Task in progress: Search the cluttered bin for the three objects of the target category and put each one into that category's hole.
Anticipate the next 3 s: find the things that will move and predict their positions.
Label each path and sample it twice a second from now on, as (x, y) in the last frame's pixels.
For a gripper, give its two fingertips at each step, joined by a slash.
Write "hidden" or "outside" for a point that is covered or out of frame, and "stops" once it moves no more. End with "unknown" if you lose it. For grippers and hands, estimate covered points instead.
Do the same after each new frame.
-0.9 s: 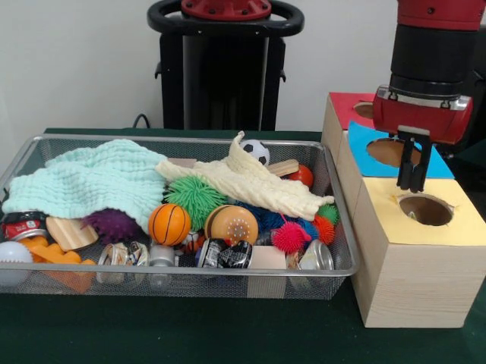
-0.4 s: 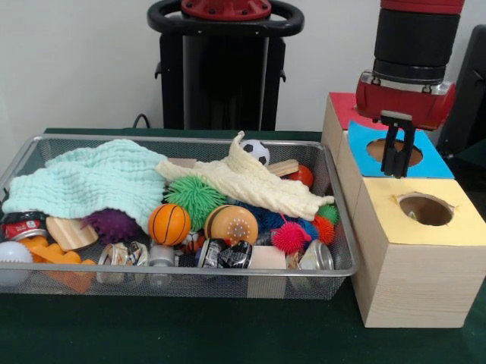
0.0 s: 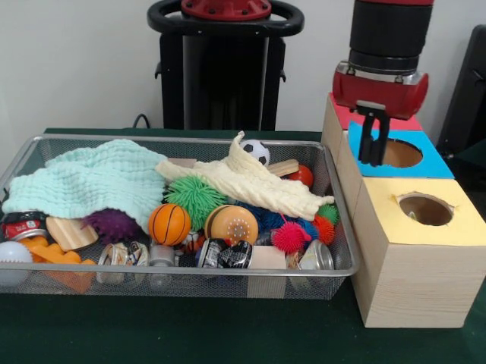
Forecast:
gripper: (364, 161)/(364, 161) (297, 159)/(297, 159) (277, 155)/(277, 155) (305, 153)/(305, 153) (327, 157)/(327, 157) (327, 170)/(327, 170) (271, 169)/(271, 169)

